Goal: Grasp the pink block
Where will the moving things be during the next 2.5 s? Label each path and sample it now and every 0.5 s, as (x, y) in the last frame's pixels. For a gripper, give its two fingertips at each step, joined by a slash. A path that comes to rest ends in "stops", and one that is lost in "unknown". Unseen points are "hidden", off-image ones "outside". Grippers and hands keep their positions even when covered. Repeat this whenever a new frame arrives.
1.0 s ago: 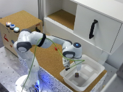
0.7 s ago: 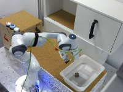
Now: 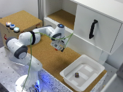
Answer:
gripper: (63, 47)/(57, 44) (58, 45)/(51, 44) (57, 45)/(50, 45) (58, 44)/(51, 46) (59, 45)/(52, 47) (59, 46)/(53, 47)

